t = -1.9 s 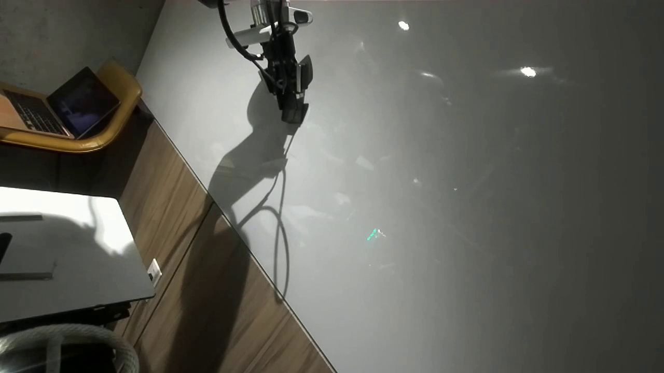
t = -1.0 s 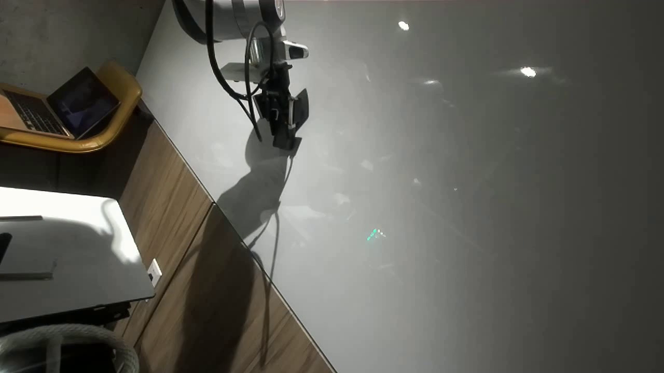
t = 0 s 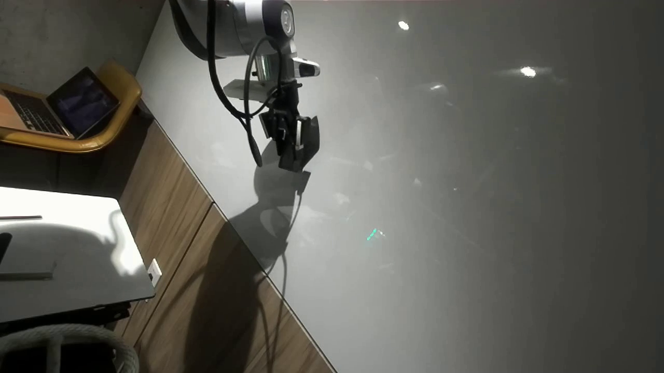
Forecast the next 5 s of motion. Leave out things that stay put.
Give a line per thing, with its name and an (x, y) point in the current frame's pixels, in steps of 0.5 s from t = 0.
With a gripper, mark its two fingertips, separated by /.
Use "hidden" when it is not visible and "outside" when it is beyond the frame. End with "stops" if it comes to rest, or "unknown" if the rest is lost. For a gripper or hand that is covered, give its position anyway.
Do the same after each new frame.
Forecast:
black whiteboard eraser: (290, 149) (236, 170) (181, 190) (130, 210) (127, 216) (120, 219) (117, 222) (118, 225) stops
gripper: (298, 159)/(284, 155) (219, 166)/(205, 158) (162, 184)/(151, 170) (120, 221)/(112, 206) (120, 230)/(113, 215) (110, 230)/(103, 214) (106, 233)/(98, 217) (115, 236)/(102, 209) (138, 222)/(122, 197) (151, 217)/(131, 194) (131, 238)/(111, 211)

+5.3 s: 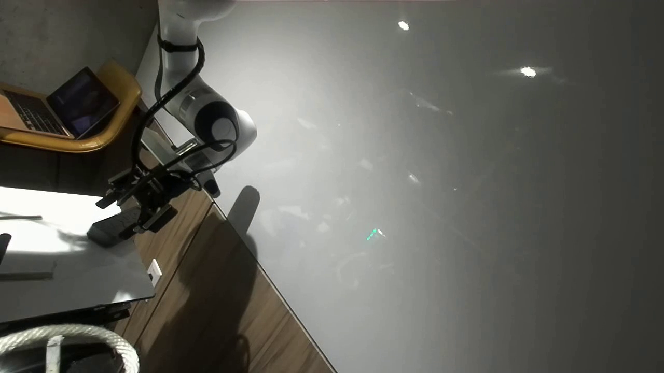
gripper: (121, 239)/(100, 210) (114, 238)/(91, 209) (107, 234)/(84, 204) (103, 234)/(80, 204) (100, 229)/(76, 200) (131, 227)/(105, 200) (175, 184)/(148, 161) (196, 141)/(166, 122) (188, 124)/(157, 105) stops

